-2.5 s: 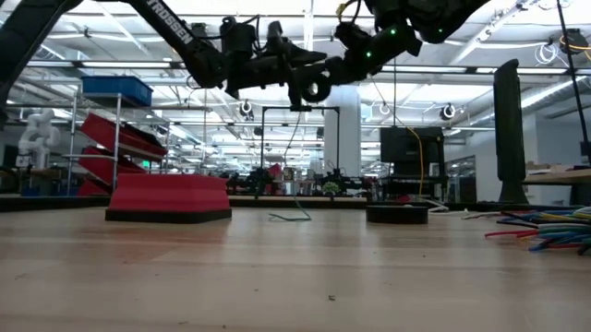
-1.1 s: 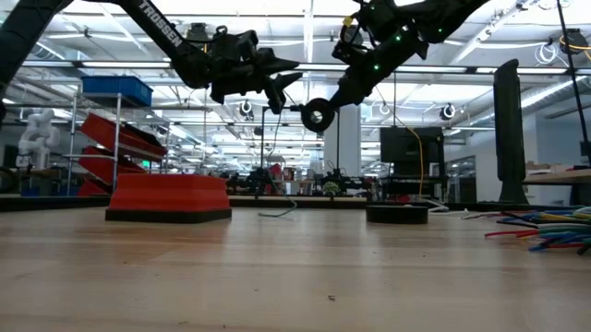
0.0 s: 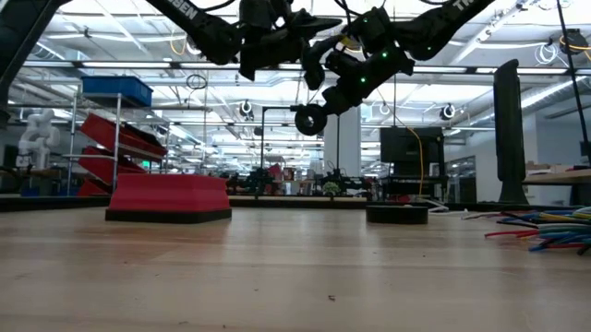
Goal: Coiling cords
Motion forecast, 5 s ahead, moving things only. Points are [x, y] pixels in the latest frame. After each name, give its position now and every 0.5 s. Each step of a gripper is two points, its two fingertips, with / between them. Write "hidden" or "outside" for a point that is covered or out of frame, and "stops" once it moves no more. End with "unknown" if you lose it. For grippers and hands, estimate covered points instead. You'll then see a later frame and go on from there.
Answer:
black spool: [310, 120] [310, 124] hidden hidden hidden hidden [310, 18] hidden hidden hidden hidden
green cord: [292, 129] [290, 125] [302, 125] [318, 125] [333, 125] [333, 136] [325, 146] [322, 136] [321, 125] [313, 121] [305, 120]
robot's left gripper: [344, 35]/[339, 22] [348, 34]/[344, 22] [365, 25]/[361, 12] [389, 61]/[390, 52] [392, 76]/[395, 71] [367, 114]/[372, 114] [348, 136]/[351, 139] [329, 160]/[332, 163] [345, 152]/[350, 156] [345, 148]/[350, 151] [319, 168]/[323, 171]
robot's right gripper: [321, 113]/[321, 113] [320, 118]/[320, 118] [323, 110]/[323, 110] [323, 84]/[323, 84] [315, 49]/[315, 49] [309, 29]/[309, 29] [318, 11]/[318, 11] outside outside outside outside

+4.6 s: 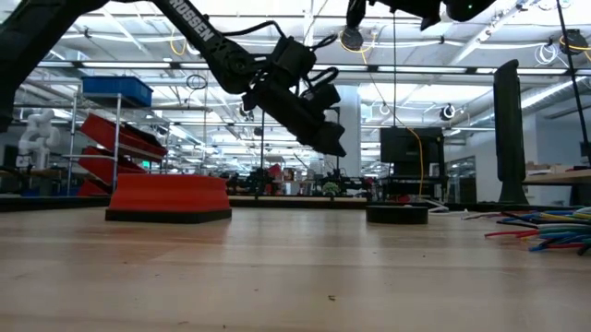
black spool: hidden hidden hidden [332, 6] hidden hidden hidden hidden [416, 7] [395, 2] [363, 4]
green cord: [311, 120] [304, 120] [292, 117] [283, 113] [288, 100] [308, 92] [346, 96] [384, 99] [431, 129] [437, 139] [404, 140]
robot's left gripper: [340, 150]/[345, 153] [316, 172]/[319, 176] [283, 195]/[284, 199] [267, 206]/[268, 208] [245, 206]/[248, 208] [235, 206]/[237, 207] [233, 207]/[235, 208] [232, 207]/[234, 208] [239, 202]/[243, 201] [337, 127]/[337, 122] [368, 49]/[366, 41]
robot's right gripper: outside outside [332, 1]/[332, 1] [342, 4]/[342, 4] outside outside outside outside [431, 2]/[431, 2] outside outside

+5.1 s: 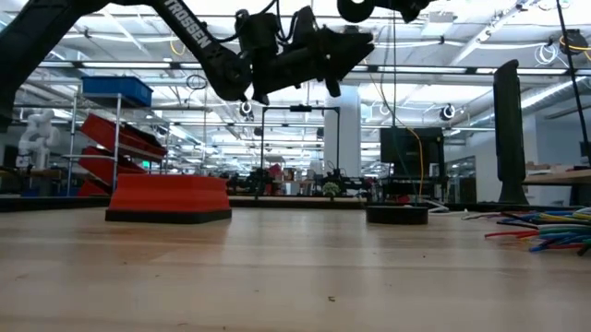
black spool: [356, 5] [350, 10] [347, 12] [350, 13] [354, 16] [356, 15] [354, 14] [351, 14] [348, 15] stops
green cord: [396, 140] [359, 139] [336, 138] [341, 139] [355, 148] [359, 153] stops
robot's left gripper: [373, 45]/[372, 36] [369, 54]/[364, 35] [367, 57]/[360, 38] [360, 47]/[353, 28] [344, 50]/[337, 32] [351, 55]/[346, 38] [363, 51]/[360, 37] [370, 55]/[366, 36] [368, 72]/[365, 55] [363, 91]/[362, 77] [359, 90]/[359, 88]
robot's right gripper: outside [357, 9]/[357, 9] [357, 10]/[357, 10] [358, 14]/[358, 14] [364, 16]/[364, 16] [366, 15]/[366, 15] [365, 12]/[365, 12] [355, 15]/[355, 15] stops

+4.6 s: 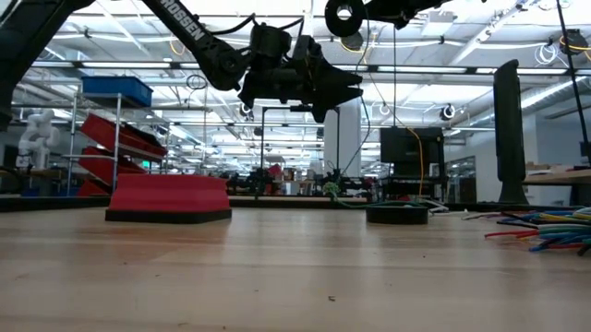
black spool: [344, 16] [348, 24] [358, 57] [353, 87] [343, 72] [334, 58] [327, 42] [322, 24] [311, 10] [310, 6] [316, 18]
green cord: [355, 154] [355, 158] [347, 166] [344, 166] [341, 159] [338, 151] [334, 143] [328, 137] [328, 139] [334, 139] [335, 138]
robot's left gripper: [362, 91]/[361, 79] [357, 91]/[357, 90] [336, 98]/[336, 98] [334, 83]/[334, 83] [341, 77]/[341, 76] [348, 74]/[350, 72] [351, 37]/[353, 35] [350, 38]/[353, 36] [347, 35]/[350, 35] [338, 81]/[340, 81] [335, 85]/[336, 85]
robot's right gripper: [355, 14]/[355, 14] [357, 19]/[357, 19] [372, 53]/[372, 53] [361, 86]/[361, 86] [340, 90]/[340, 90] [331, 64]/[331, 64] [333, 44]/[333, 44] [326, 24]/[326, 24] [321, 7]/[321, 7] [323, 6]/[323, 6] [350, 29]/[350, 29]

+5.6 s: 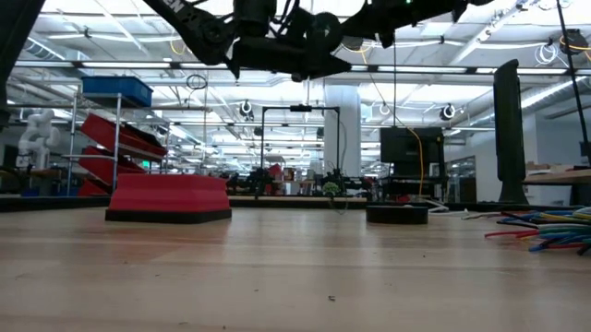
black spool: [324, 31] [320, 28] [319, 34] [324, 56] [329, 81] [342, 117] [348, 149] [354, 187] [352, 193] [347, 189] [341, 182]
green cord: [337, 136] [330, 135] [328, 138] [318, 143] [307, 149] [292, 171] [297, 190] [300, 200] [296, 204] [288, 204] [282, 204]
robot's left gripper: [349, 67]/[349, 67] [340, 61]/[340, 61] [337, 72]/[337, 72] [332, 89]/[334, 88] [329, 104]/[330, 102] [319, 133]/[320, 132] [319, 174]/[321, 173] [308, 182]/[309, 182] [290, 185]/[290, 185] [250, 188]/[247, 189] [270, 146]/[266, 137]
robot's right gripper: [337, 30]/[337, 30] [332, 30]/[332, 30] [332, 34]/[332, 34] [339, 57]/[339, 57] [338, 85]/[338, 85] [351, 126]/[351, 126] [360, 157]/[360, 157] [367, 203]/[367, 203] [365, 207]/[365, 207] [357, 201]/[357, 201] [354, 198]/[354, 198]

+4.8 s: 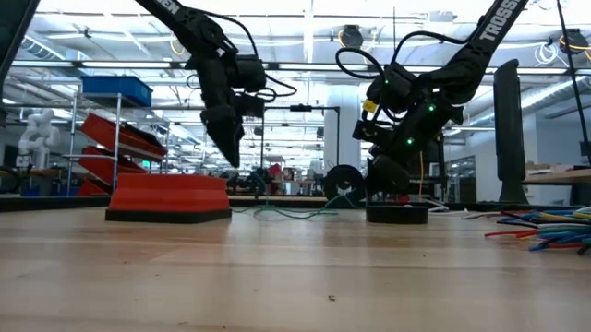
black spool: [344, 186] [337, 175] [338, 145] [344, 102] [348, 67] [347, 65] [347, 65] [348, 69] [356, 91] [357, 110] [349, 118]
green cord: [282, 204] [282, 203] [286, 199] [294, 192] [300, 187] [300, 187] [300, 187] [299, 189] [295, 188] [298, 186] [307, 184]
robot's left gripper: [236, 168]/[232, 167] [318, 125]/[317, 115] [314, 127]/[317, 115] [320, 109]/[322, 95] [345, 110]/[347, 91] [362, 102]/[362, 81] [362, 112]/[363, 99] [360, 123]/[361, 119] [342, 129]/[342, 129] [339, 111]/[339, 111] [354, 96]/[354, 96]
robot's right gripper: [355, 199]/[355, 199] [350, 194]/[350, 194] [346, 159]/[346, 159] [350, 108]/[350, 108] [350, 87]/[350, 87] [349, 85]/[349, 85] [349, 85]/[349, 85] [349, 85]/[349, 85] [362, 110]/[362, 110] [373, 123]/[373, 123] [363, 128]/[363, 128]

